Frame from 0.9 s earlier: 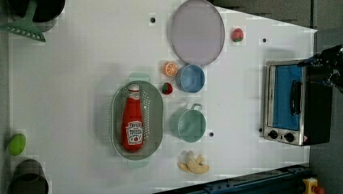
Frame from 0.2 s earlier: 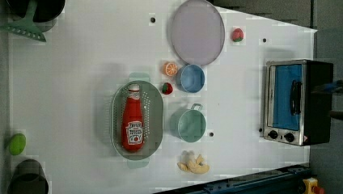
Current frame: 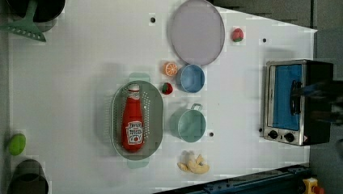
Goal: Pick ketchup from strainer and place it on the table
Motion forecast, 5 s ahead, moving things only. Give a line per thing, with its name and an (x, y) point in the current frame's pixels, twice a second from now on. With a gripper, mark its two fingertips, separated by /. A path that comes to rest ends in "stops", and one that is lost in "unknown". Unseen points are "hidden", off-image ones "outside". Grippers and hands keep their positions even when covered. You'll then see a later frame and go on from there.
red ketchup bottle: (133, 120) (133, 120) (133, 120) (133, 120) (133, 120) (134, 117) (135, 114) (144, 111) (160, 108) (198, 85) (250, 62)
black robot gripper: (295, 93)/(310, 115) (195, 132)/(207, 135) (147, 147)/(158, 154) (138, 144)/(154, 148) (128, 142)/(150, 142) (123, 136)/(148, 135) (124, 130)/(146, 130) (133, 127)/(152, 128) (141, 125)/(164, 129) (178, 99)/(202, 104) (231, 73)/(255, 78)

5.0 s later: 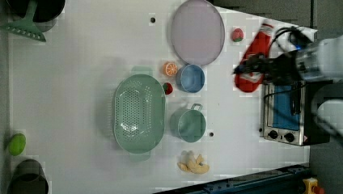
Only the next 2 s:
red ketchup bottle: (254, 61) (286, 62) (248, 79) (226, 91) (226, 94)
black robot gripper: (235, 71)/(259, 76) (268, 70)/(290, 76) (237, 84)/(254, 89) (222, 91)/(237, 97) (225, 88)/(241, 99)

